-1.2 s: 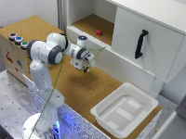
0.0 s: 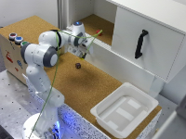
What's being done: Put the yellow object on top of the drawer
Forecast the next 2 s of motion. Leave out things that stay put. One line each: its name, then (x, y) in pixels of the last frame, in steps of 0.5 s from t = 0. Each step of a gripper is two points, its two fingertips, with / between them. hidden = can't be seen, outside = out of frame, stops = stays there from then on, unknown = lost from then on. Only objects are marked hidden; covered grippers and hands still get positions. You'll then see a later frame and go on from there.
yellow block: (82, 58) (70, 43) (57, 33) hidden hidden
gripper: (85, 54)/(82, 52) (75, 38)/(71, 37) (59, 28)/(55, 29) (46, 27)/(44, 28) (43, 30)/(41, 31)

